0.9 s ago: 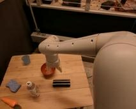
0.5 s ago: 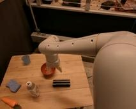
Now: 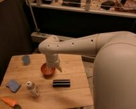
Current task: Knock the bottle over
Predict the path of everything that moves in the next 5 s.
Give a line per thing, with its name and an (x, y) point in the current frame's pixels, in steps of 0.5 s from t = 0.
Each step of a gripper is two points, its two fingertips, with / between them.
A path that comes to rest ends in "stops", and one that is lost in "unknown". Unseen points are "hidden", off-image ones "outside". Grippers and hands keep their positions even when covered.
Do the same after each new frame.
robot's right gripper: (48, 71)/(61, 70) (48, 71)/(61, 70) (48, 71)/(61, 70) (48, 71)/(61, 70) (48, 71)/(61, 70) (45, 74)/(58, 70) (44, 75)/(52, 72) (44, 76)/(45, 76) (44, 79)/(45, 78) (40, 82)/(41, 81) (39, 84)/(40, 83)

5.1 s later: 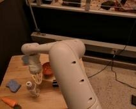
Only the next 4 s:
clear plastic bottle: (33, 89) (33, 89) (33, 89) (33, 90) (33, 91) (32, 98) (33, 104) hidden hidden
robot's right gripper: (39, 83)/(40, 83) (40, 79)/(41, 79) (37, 78)/(38, 77) (35, 80)/(37, 80) (34, 85)/(35, 84) (33, 90)/(34, 89) (33, 92)/(34, 92) (32, 89)/(36, 87) (27, 91)/(41, 85)

